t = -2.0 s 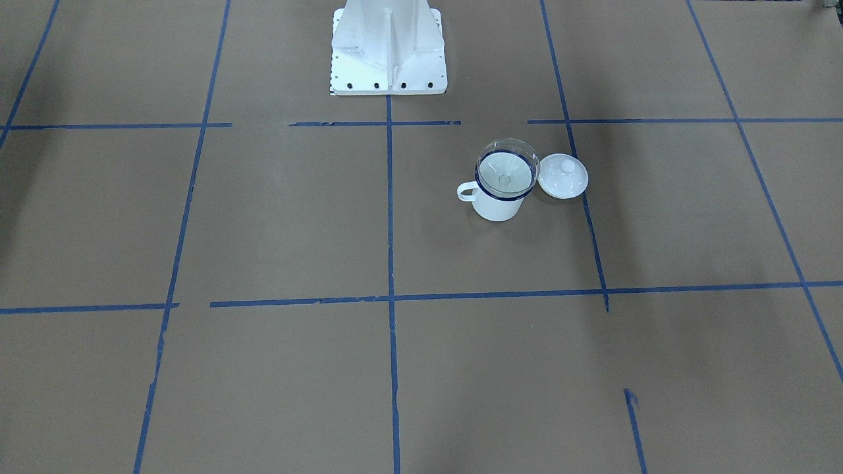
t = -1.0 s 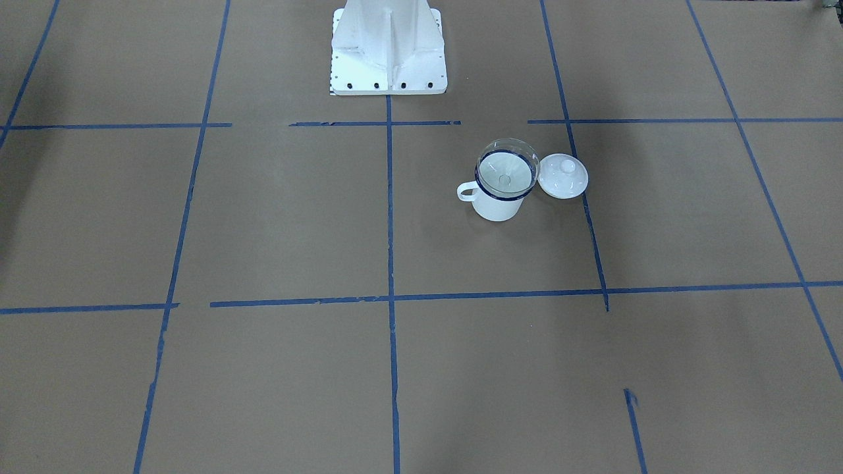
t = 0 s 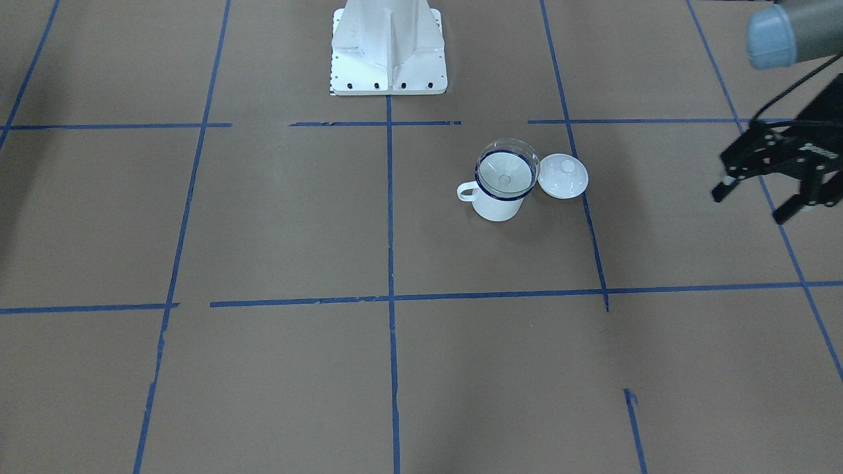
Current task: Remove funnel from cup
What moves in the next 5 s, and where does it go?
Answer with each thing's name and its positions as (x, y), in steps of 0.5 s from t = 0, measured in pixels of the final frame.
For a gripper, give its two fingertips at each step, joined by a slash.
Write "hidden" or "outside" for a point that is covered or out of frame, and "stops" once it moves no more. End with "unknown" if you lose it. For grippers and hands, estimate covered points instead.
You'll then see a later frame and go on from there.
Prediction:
clear plastic funnel: (507, 170) (507, 170) (507, 170) (507, 170) (507, 170) (506, 169) (518, 146) (521, 217) (532, 291) (552, 357) (551, 358)
robot's left gripper: (778, 220)/(719, 201) (575, 201)/(522, 194) (521, 175)/(471, 178) (506, 171)/(460, 176) (490, 174)/(470, 176) (481, 170)/(480, 170) (492, 142)/(490, 142) (502, 213)/(501, 213) (540, 313)/(539, 314) (559, 358)/(559, 359) (557, 356)/(556, 362)

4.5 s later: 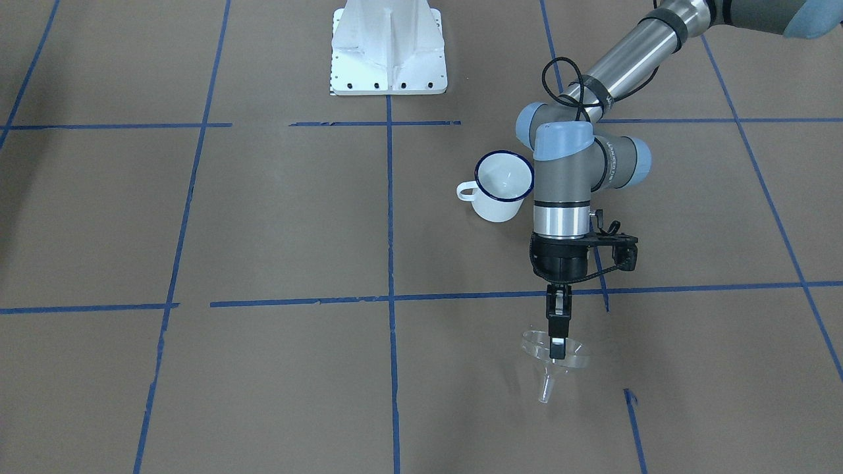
robot's left gripper: (559, 357)/(559, 358) (557, 356)/(556, 362) (558, 327)/(540, 343) (602, 253)/(558, 251) (648, 201)/(599, 187) (633, 182)/(586, 173) (600, 171)/(557, 165) (591, 169)/(553, 165) (588, 172)/(554, 168) (584, 175)/(552, 172) (578, 176)/(559, 174)

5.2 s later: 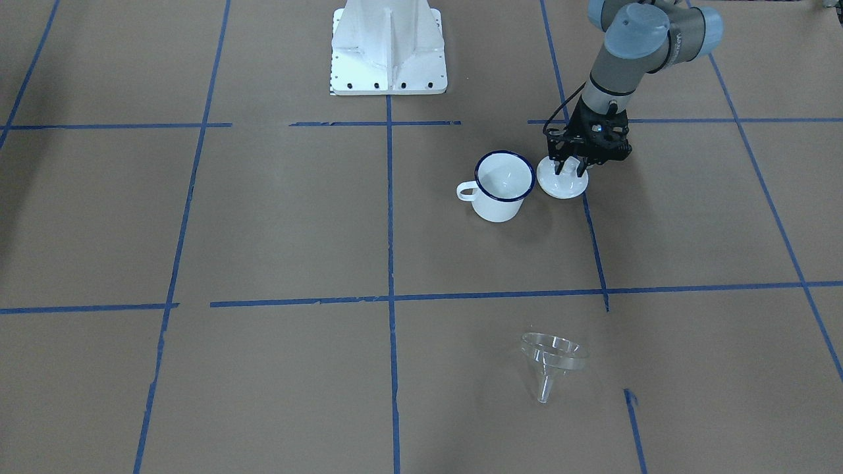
white round lid: (562, 175) (564, 174) (565, 174) (549, 169) (533, 165) (517, 161) (512, 161) (506, 161) (504, 163) (503, 166) (506, 170)
robot's left gripper: (579, 176)/(559, 173) (579, 175)/(561, 174) (579, 174)/(563, 172) (589, 160)/(573, 159) (563, 150)/(544, 149) (533, 161)/(515, 160) (527, 164)/(510, 164) (519, 160)/(502, 160) (519, 161)/(502, 161) (519, 170)/(502, 170) (518, 171)/(501, 170)

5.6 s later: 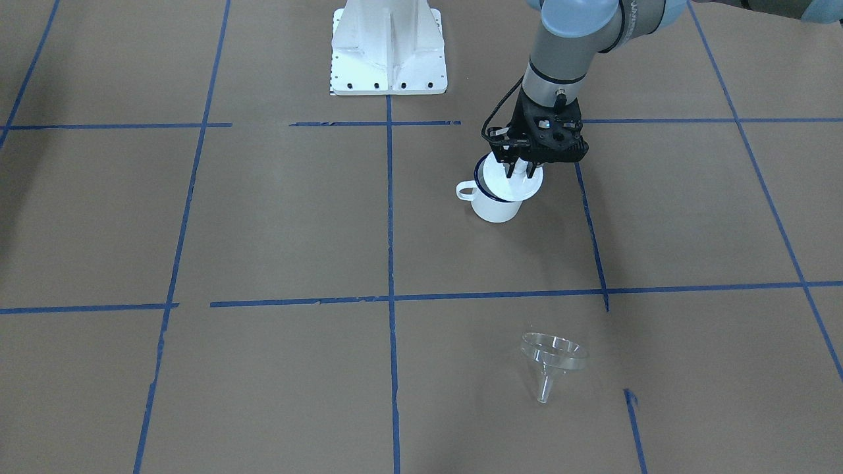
robot's left gripper: (528, 177)/(510, 177) (528, 178)/(511, 178) (526, 177)/(509, 177) (526, 176)/(508, 176) (525, 177)/(508, 176) (535, 174)/(500, 173) (558, 179)/(509, 172) (721, 204)/(665, 185) outside outside outside

